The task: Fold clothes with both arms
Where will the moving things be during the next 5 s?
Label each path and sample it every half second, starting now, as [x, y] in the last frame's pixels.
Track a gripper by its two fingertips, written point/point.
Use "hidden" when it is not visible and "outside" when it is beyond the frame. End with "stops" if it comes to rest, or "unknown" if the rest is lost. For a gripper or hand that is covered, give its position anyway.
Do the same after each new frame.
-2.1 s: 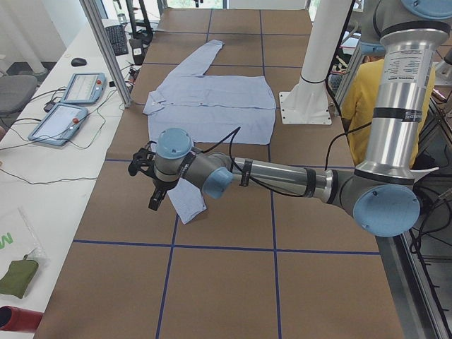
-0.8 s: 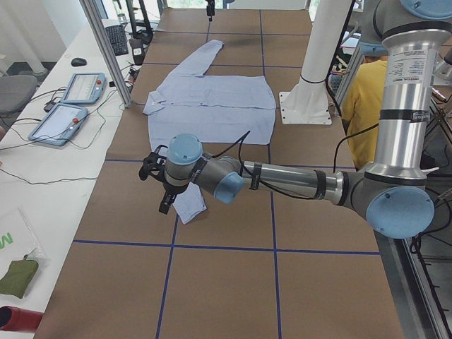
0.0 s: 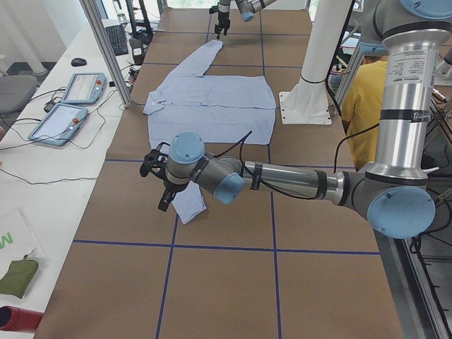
robot's right gripper: [219, 39]/[225, 35] [219, 43]/[226, 40] [220, 44]/[226, 41] [222, 44]/[225, 43] [222, 43]/[222, 43] [209, 44]/[209, 44] [193, 58]/[193, 58] [183, 81]/[183, 81] [181, 97]/[181, 97] [185, 104]/[185, 104] [186, 110]/[187, 109]

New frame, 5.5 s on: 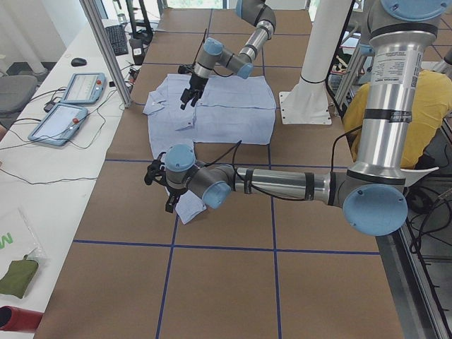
light blue shirt: [202, 119] [202, 119] [202, 119] [202, 119] [202, 118] [203, 117] [205, 114] [207, 112] [208, 110] stops
robot's left gripper: [172, 207]/[182, 187] [182, 217]/[185, 198] [196, 218]/[196, 203] [204, 216]/[203, 204] [204, 208]/[204, 207] [191, 167]/[191, 167] [177, 115]/[177, 115] [181, 85]/[181, 85] [187, 77]/[187, 77] [194, 75]/[194, 75] [197, 73]/[197, 73]
robot's right gripper: [183, 110]/[191, 107] [183, 95]/[193, 93] [186, 88]/[195, 86] [186, 88]/[195, 86] [186, 86]/[195, 84] [184, 76]/[193, 74] [188, 63]/[196, 61] [191, 59]/[198, 57] [195, 58]/[202, 56] [196, 58]/[203, 55] [202, 55]/[208, 51]

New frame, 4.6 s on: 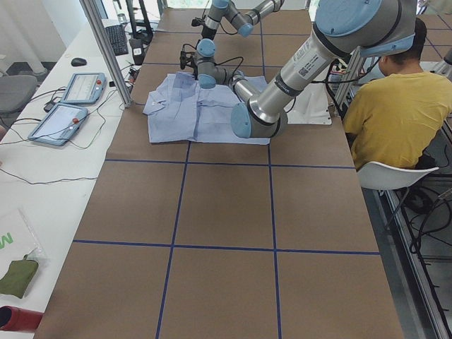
robot's left gripper: [195, 74]/[195, 74] [197, 73]/[197, 72] [199, 73]/[199, 60] [202, 86]/[202, 70] [206, 99]/[206, 82] [208, 102]/[207, 85] [208, 102]/[207, 85] [208, 102]/[208, 85] [208, 103]/[208, 86] [219, 111]/[215, 95] [245, 117]/[241, 102]
robot's right gripper: [197, 58]/[203, 55] [203, 55]/[209, 51] [209, 55]/[215, 51] [230, 67]/[237, 65] [250, 74]/[258, 71] [257, 76]/[265, 72] [261, 78]/[268, 74] [261, 78]/[267, 75] [261, 78]/[266, 76] [263, 78]/[264, 77] [262, 76]/[262, 76]

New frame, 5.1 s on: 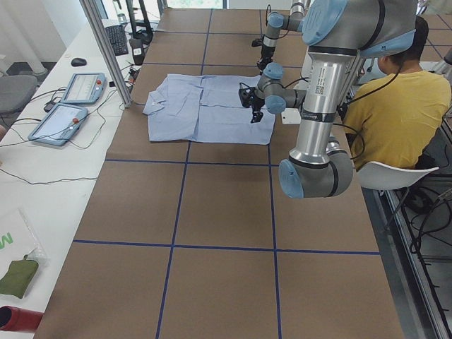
light blue shirt: [210, 109] [210, 109] [210, 109] [210, 109] [210, 109] [210, 109] [210, 109] [209, 107] [208, 106] [203, 105] [192, 106]
robot's left gripper: [251, 121]/[246, 108] [260, 141]/[256, 130] [262, 145]/[258, 135] [265, 146]/[262, 138] [266, 147]/[263, 139] [267, 146]/[264, 139] [267, 145]/[265, 142] [268, 141]/[268, 141] [271, 123]/[271, 123] [248, 104]/[247, 103] [227, 97]/[227, 97]
robot's right gripper: [262, 75]/[262, 75] [261, 75]/[262, 75] [261, 75]/[261, 75] [261, 75]/[262, 75] [261, 76]/[262, 76] [261, 76]/[262, 76] [261, 76]/[262, 76] [261, 75]/[261, 75] [258, 67]/[258, 67] [243, 54]/[243, 54] [226, 42]/[227, 42]

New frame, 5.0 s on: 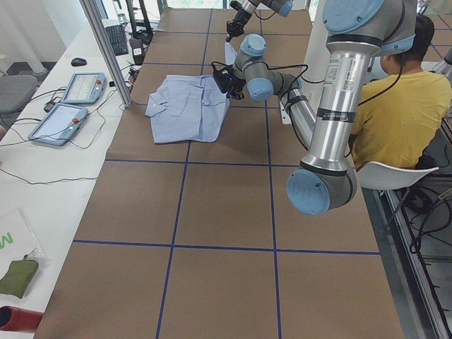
robot's left gripper: [228, 97]/[228, 97] [212, 99]/[212, 99] [186, 109]/[186, 109] [169, 118]/[169, 117] [158, 128]/[158, 128] [158, 139]/[156, 135] [157, 140]/[153, 131] [158, 135]/[153, 125] stops
robot's right gripper: [227, 42]/[227, 42] [212, 45]/[212, 45] [196, 50]/[196, 50] [183, 58]/[183, 58] [177, 69]/[177, 69] [171, 73]/[172, 73] [161, 64]/[171, 64] [177, 66]/[188, 66] [208, 70]/[218, 70] [211, 77]/[221, 77] [207, 77]/[215, 77]

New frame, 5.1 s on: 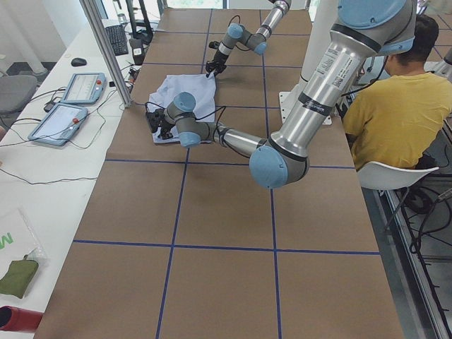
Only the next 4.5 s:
light blue shirt: [184, 108] [198, 104] [213, 101] [224, 99] [230, 98] [237, 98] stops
robot's left gripper: [159, 136]/[155, 126] [160, 133]/[156, 123] [187, 118]/[183, 107] [212, 125]/[207, 114] [217, 132]/[211, 122] [230, 131]/[224, 121] [235, 134]/[229, 125] [236, 134]/[230, 125] [234, 131]/[232, 127] [228, 128]/[228, 128]
robot's right gripper: [207, 77]/[214, 78] [216, 74]/[217, 74] [251, 75]/[251, 75] [277, 81]/[277, 81] [282, 80]/[283, 80] [274, 78]/[280, 75] [263, 74]/[271, 72] [254, 72]/[264, 71] stops

